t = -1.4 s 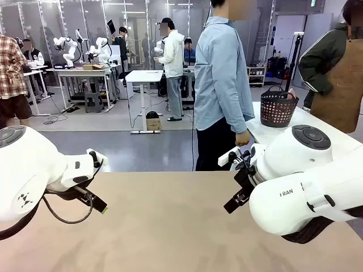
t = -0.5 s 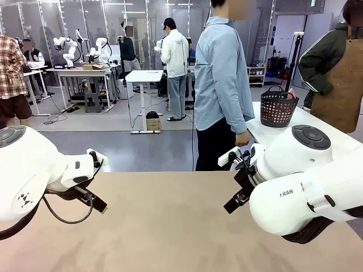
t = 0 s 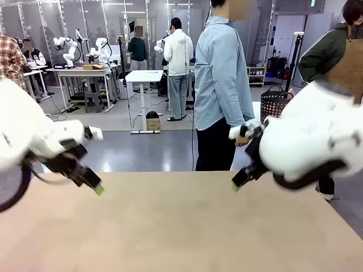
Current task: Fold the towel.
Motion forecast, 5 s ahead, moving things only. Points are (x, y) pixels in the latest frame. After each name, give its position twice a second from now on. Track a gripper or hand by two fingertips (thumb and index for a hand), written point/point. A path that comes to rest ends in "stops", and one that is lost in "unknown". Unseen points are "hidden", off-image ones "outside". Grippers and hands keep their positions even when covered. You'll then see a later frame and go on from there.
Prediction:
black perforated basket: (278, 108) (278, 108) (278, 108) (278, 108) (278, 108) (278, 108) (280, 109) (280, 111) (248, 125) (235, 150) (247, 169)
pink towel: (280, 109) (280, 109) (280, 109) (280, 109) (280, 109) (280, 109) (281, 109) (281, 111) (249, 124) (234, 149) (245, 169)
hand on the left: (248, 142)/(244, 144) (248, 142)/(244, 144) (248, 142)/(244, 144) (248, 142)/(244, 144) (248, 142)/(244, 144) (257, 125)/(252, 130) (270, 111)/(273, 116) (270, 105)/(278, 112) (227, 110)/(232, 123) (208, 123)/(210, 142) (217, 139)/(217, 159)
hand on the right: outside outside outside outside outside outside outside (266, 97)/(269, 96) (242, 103)/(249, 104) (241, 123)/(250, 121) (255, 140)/(265, 138)
robot's left gripper: (102, 196)/(84, 186) (48, 142)/(40, 156) outside outside outside stops
robot's right gripper: (253, 182)/(233, 192) (277, 154)/(266, 145) (345, 172)/(347, 152) outside stops

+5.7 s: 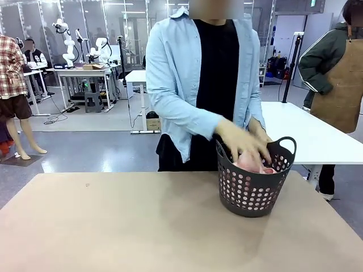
pink towel: (251, 181) (223, 145) (196, 108) (129, 178) (135, 203) (147, 177) (155, 172) (163, 167) (168, 157) (163, 144) (153, 164)
hand on the left: (252, 155)/(270, 161) (203, 122)/(215, 128) (154, 88)/(160, 96) (146, 131)/(140, 138) (156, 160)/(144, 173) (163, 104)/(160, 116) (168, 110)/(167, 124) (174, 117)/(174, 133) (145, 128)/(147, 135) (124, 85)/(125, 92) (93, 127)/(94, 134)
hand on the right: (264, 147)/(273, 146) (265, 148)/(272, 146) (265, 148)/(271, 146) (267, 150)/(272, 147) (253, 140)/(249, 144) (158, 108)/(158, 125) (173, 97)/(171, 110) (188, 86)/(183, 95) (216, 85)/(209, 95) (217, 91)/(210, 102) (210, 117)/(200, 130)

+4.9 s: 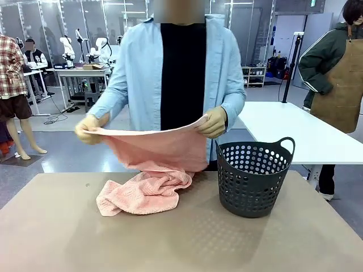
pink towel: (153, 164) (154, 165) (155, 166) (159, 166) (161, 165) (161, 164) (161, 163) stops
hand on the left: (96, 128)/(98, 134) (81, 122)/(81, 131) (83, 123)/(83, 132) (92, 120)/(92, 129) (94, 118)/(94, 128) (94, 117)/(94, 127) (93, 117)/(93, 127) (92, 117)/(93, 127) (91, 116)/(91, 126) stops
hand on the right: (206, 116)/(196, 128) (225, 121)/(215, 135) (227, 123)/(218, 137) (233, 124)/(224, 138) (235, 122)/(225, 136) (235, 120)/(226, 134) (236, 119)/(227, 133) (237, 118)/(228, 131) (237, 117)/(228, 130) (237, 116)/(229, 129) (238, 114)/(231, 127)
robot's left gripper: outside outside outside outside outside outside outside (1, 116)/outside (1, 117)/outside (16, 91)/(25, 64) (84, 97)/(98, 74)
robot's right gripper: outside outside outside outside outside outside (358, 100)/(356, 95) (323, 76)/(321, 83) (325, 74)/(323, 81) (298, 65)/(300, 78) (242, 70)/(252, 85)

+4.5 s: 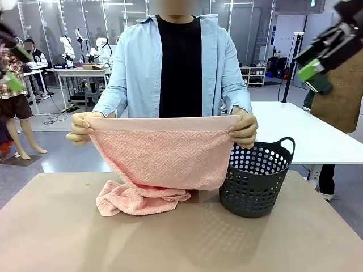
hand on the left: (91, 116)/(90, 125) (91, 115)/(90, 124) (91, 114)/(91, 123) (91, 113)/(91, 122) (91, 113)/(90, 122) (90, 113)/(90, 122) (89, 113)/(89, 123) (89, 114)/(88, 124) (88, 114)/(88, 125) (87, 114)/(83, 125) (94, 164)/(88, 175)
hand on the right: (237, 116)/(229, 129) (238, 114)/(231, 127) (239, 113)/(232, 126) (239, 112)/(233, 125) (239, 112)/(233, 124) (239, 112)/(233, 124) (239, 112)/(232, 124) (238, 112)/(232, 125) (238, 113)/(232, 126) (240, 113)/(238, 124) outside
robot's left gripper: (16, 91)/(25, 64) (84, 97)/(98, 74) (102, 107)/(112, 87) (103, 118)/(113, 100) (107, 134)/(116, 118) (111, 142)/(117, 132) (111, 142)/(115, 135) (113, 138)/(113, 137) stops
robot's right gripper: (298, 65)/(300, 78) (242, 70)/(252, 85) (222, 79)/(233, 95) (217, 99)/(225, 113) (211, 111)/(214, 125) (208, 129)/(209, 136) (210, 134)/(210, 134) stops

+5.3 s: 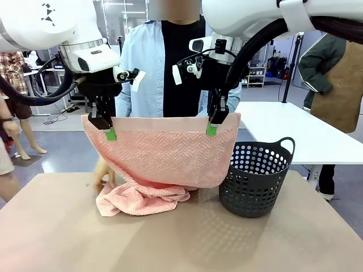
pink towel: (161, 160) (169, 154) (167, 138) (163, 132) (162, 137) (161, 162) (160, 173) (160, 173) (161, 173) (161, 171) (161, 169)
hand on the left: (112, 185)/(101, 192) (175, 110)/(173, 116) (135, 69)/(133, 77) (111, 60)/(109, 69) (112, 91)/(109, 100) (91, 103)/(92, 112) (84, 112)/(85, 122) (85, 112)/(87, 122) (86, 112)/(89, 122) (88, 108)/(92, 117) (89, 107)/(92, 117)
hand on the right: outside (187, 109)/(179, 116) (214, 91)/(208, 100) (229, 84)/(224, 93) (229, 90)/(222, 99) (231, 101)/(227, 111) (234, 110)/(231, 126) (235, 110)/(232, 123) (236, 109)/(233, 121) (236, 106)/(231, 117) (236, 105)/(230, 116)
robot's left gripper: (113, 139)/(113, 138) (113, 139)/(113, 138) (113, 139)/(113, 138) (113, 139)/(113, 138) (113, 139)/(113, 138) (113, 139)/(113, 138) (113, 139)/(113, 138) (113, 139)/(113, 138) (113, 139)/(114, 138) (107, 143)/(116, 128) (105, 140)/(115, 124)
robot's right gripper: (210, 134)/(210, 135) (210, 134)/(210, 135) (210, 134)/(210, 135) (210, 134)/(210, 135) (210, 134)/(210, 135) (210, 134)/(210, 135) (210, 134)/(210, 135) (210, 134)/(210, 135) (210, 134)/(210, 135) (209, 128)/(211, 137) (210, 124)/(213, 136)

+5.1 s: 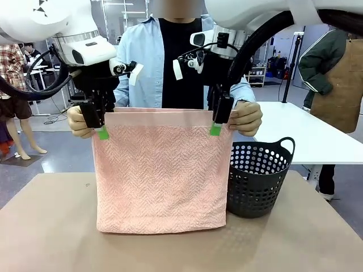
pink towel: (161, 169) (161, 169) (161, 167) (159, 164) stops
hand on the left: (88, 108)/(91, 117) (86, 108)/(90, 118) (84, 104)/(86, 116) (82, 101)/(84, 110) (81, 100)/(83, 108) (81, 99)/(82, 107) (81, 99)/(82, 107) (81, 100)/(82, 107) (81, 104)/(81, 112) (83, 129)/(83, 139) (96, 184)/(94, 194)
hand on the right: (236, 105)/(230, 116) (236, 105)/(231, 116) (238, 102)/(233, 112) (237, 100)/(231, 107) (237, 98)/(231, 105) (237, 97)/(231, 104) (237, 97)/(231, 103) (237, 97)/(232, 104) (237, 99)/(233, 107) (237, 104)/(238, 116) outside
robot's left gripper: (104, 138)/(114, 121) (97, 110)/(109, 93) (101, 100)/(111, 85) (106, 114)/(115, 101) (106, 127)/(115, 114) (111, 125)/(113, 122) stops
robot's right gripper: (210, 120)/(214, 135) (214, 87)/(218, 102) (209, 80)/(214, 94) (203, 95)/(209, 108) (200, 109)/(206, 121) (204, 117)/(205, 120) (206, 117)/(207, 120) stops

